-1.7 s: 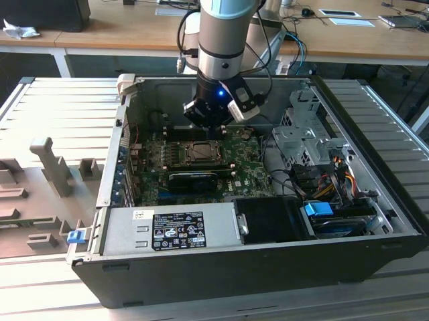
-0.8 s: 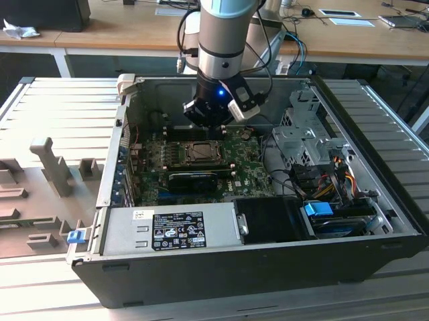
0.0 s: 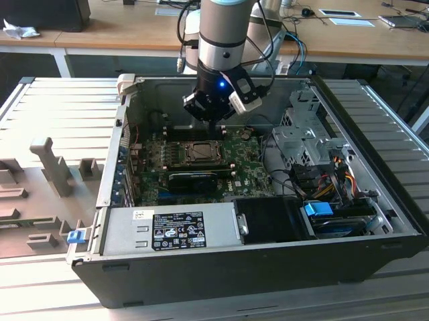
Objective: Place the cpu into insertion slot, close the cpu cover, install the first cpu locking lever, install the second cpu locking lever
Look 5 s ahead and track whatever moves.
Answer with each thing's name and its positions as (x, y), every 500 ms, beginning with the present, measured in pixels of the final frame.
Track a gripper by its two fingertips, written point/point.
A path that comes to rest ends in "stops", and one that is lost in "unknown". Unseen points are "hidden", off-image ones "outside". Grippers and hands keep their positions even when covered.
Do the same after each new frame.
gripper: (211, 133)/(211, 133) (211, 133)/(211, 133) (212, 134)/(211, 134) (212, 135)/(211, 135) (212, 135)/(211, 135) (212, 136)/(212, 136) (212, 136)/(212, 136) (212, 137)/(212, 137) (212, 138)/(212, 138) (212, 138)/(212, 138) (212, 144)/(211, 144)

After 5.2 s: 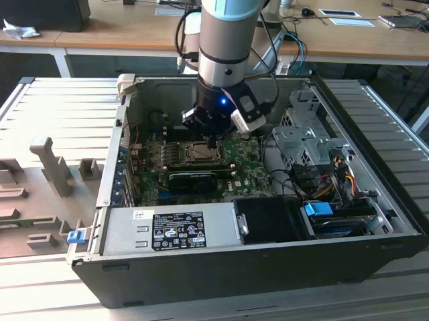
gripper: (211, 147)/(211, 147) (209, 151)/(209, 151) (200, 153)/(200, 153) (193, 157)/(193, 157) (191, 159)/(191, 159) (190, 160)/(190, 160) (188, 162)/(188, 162) (187, 163)/(187, 163) stops

